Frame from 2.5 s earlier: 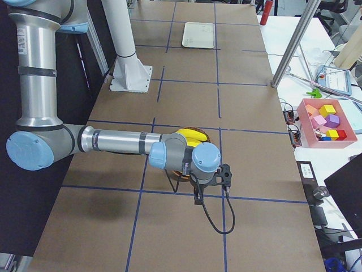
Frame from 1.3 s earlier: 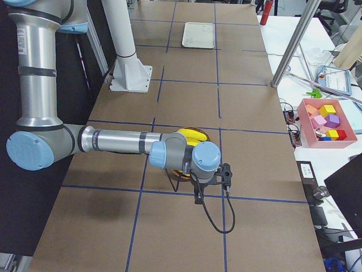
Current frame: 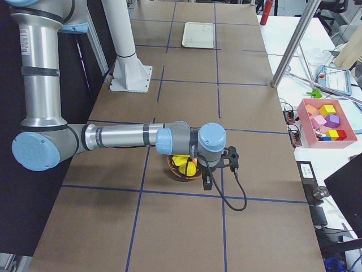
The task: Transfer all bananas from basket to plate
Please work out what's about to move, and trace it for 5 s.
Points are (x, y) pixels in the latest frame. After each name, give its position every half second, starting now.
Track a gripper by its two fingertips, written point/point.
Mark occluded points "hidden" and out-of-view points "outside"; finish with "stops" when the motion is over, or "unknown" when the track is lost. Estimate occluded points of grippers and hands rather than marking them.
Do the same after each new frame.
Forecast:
curved yellow banana: hidden hidden hidden (189, 134) (189, 134) (189, 134) (189, 134) (189, 135) (191, 125) (193, 114) (196, 100)
robot's right gripper: (204, 164)/(206, 185) (217, 139)/(223, 157) (208, 116)/(211, 132) (193, 108)/(195, 121) (186, 117)/(188, 131) (182, 123)/(184, 136) (182, 127)/(183, 138) (182, 129)/(184, 139) (183, 128)/(184, 134) (182, 117)/(183, 123) (191, 91)/(192, 97)

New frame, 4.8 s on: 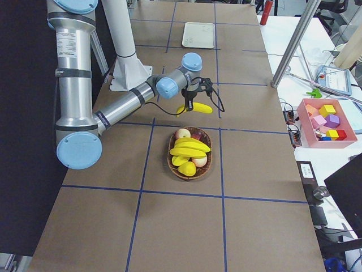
curved yellow banana: (195, 108) (198, 91) (202, 74) (204, 59) (198, 53) (197, 52) (197, 51) (197, 51) (198, 51) (201, 44) (203, 35)
robot's left gripper: outside (209, 5)/(210, 9) (212, 21)/(215, 21) (208, 34)/(214, 30) (202, 46)/(208, 41) (195, 54)/(201, 50) (193, 55)/(199, 51) (194, 56)/(197, 53) (195, 55)/(198, 54) (203, 49)/(205, 48) (205, 34)/(206, 34)
robot's right gripper: (187, 104)/(188, 110) (196, 77)/(197, 83) (196, 65)/(196, 70) (192, 54)/(192, 60) (187, 49)/(187, 55) (185, 47)/(185, 54) (185, 47)/(185, 54) (185, 48)/(185, 54) (185, 43)/(184, 56) (186, 41)/(186, 55) (194, 48)/(192, 62)

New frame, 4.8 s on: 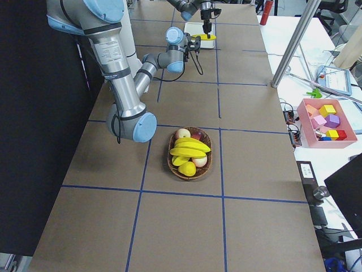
curved yellow banana: (204, 37) (202, 33) (200, 28) stops
robot's left gripper: (206, 40)/(207, 40) (202, 27)/(203, 28) (201, 24)/(202, 26) (200, 22)/(201, 26) stops
robot's right gripper: (189, 42)/(188, 57) (198, 58)/(197, 71) (201, 72)/(204, 84) (207, 87)/(211, 99) (208, 109)/(214, 122) (193, 127)/(196, 143) (184, 136)/(183, 152) (179, 142)/(178, 158) (179, 144)/(178, 159) (180, 146)/(180, 157) (180, 148)/(180, 154)

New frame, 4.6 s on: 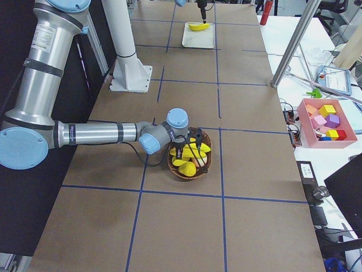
yellow banana: (188, 152) (188, 151) (192, 141) (203, 114) (203, 87) (198, 58) (197, 54) (196, 52) (197, 49) (200, 47) (202, 45)
robot's left gripper: (202, 20)/(203, 24) (202, 20)/(203, 24) (202, 19)/(203, 24) (202, 19)/(204, 23) (207, 26)/(211, 27) (202, 38)/(207, 35) (199, 47)/(204, 44) (195, 54)/(199, 50) (194, 56)/(196, 54) (195, 55)/(196, 54) (205, 47)/(206, 47)
robot's right gripper: (180, 146)/(180, 157) (180, 148)/(180, 154) (182, 143)/(182, 149) (189, 119)/(190, 125) (201, 79)/(201, 85) (189, 56)/(190, 61) (186, 51)/(187, 55) (185, 50)/(186, 55) (185, 50)/(186, 55) (185, 45)/(186, 57) (190, 43)/(191, 57)

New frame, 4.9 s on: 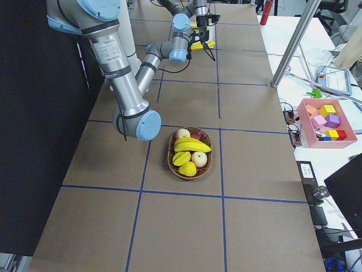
yellow banana: (202, 45) hidden hidden hidden (196, 35) stops
robot's left gripper: (203, 50)/(205, 49) (203, 37)/(204, 37) (198, 28)/(198, 30) (197, 28)/(198, 31) (197, 25)/(199, 31) (200, 26)/(202, 32) (201, 27)/(203, 33) stops
robot's right gripper: (188, 42)/(190, 56) (201, 54)/(201, 67) (203, 69)/(206, 82) (204, 76)/(207, 89) (202, 86)/(206, 99) (193, 106)/(197, 119) (185, 125)/(187, 140) (185, 130)/(185, 145) (187, 135)/(185, 148) (187, 138)/(186, 150) (187, 139)/(185, 150)

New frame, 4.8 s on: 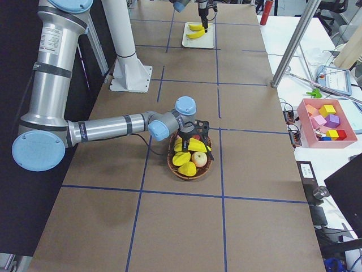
yellow banana: (193, 147) (193, 147) (193, 147) (194, 146) (195, 145) (197, 140) (200, 120) (207, 89) (201, 66) (197, 55) (195, 52)
robot's left gripper: (202, 28)/(204, 33) (202, 28)/(204, 33) (202, 28)/(204, 33) (202, 28)/(205, 33) (202, 28)/(205, 33) (202, 27)/(205, 33) (202, 27)/(205, 33) (205, 29)/(208, 33) (206, 35)/(210, 35) (201, 41)/(205, 36) (194, 48)/(198, 43)
robot's right gripper: (187, 139)/(186, 150) (186, 140)/(185, 150) (186, 141)/(185, 151) (186, 144)/(185, 149) (186, 144)/(185, 149) (191, 136)/(190, 141) (192, 118)/(192, 124) (200, 86)/(201, 92) (195, 60)/(195, 65) (185, 50)/(186, 55) (183, 47)/(184, 52)

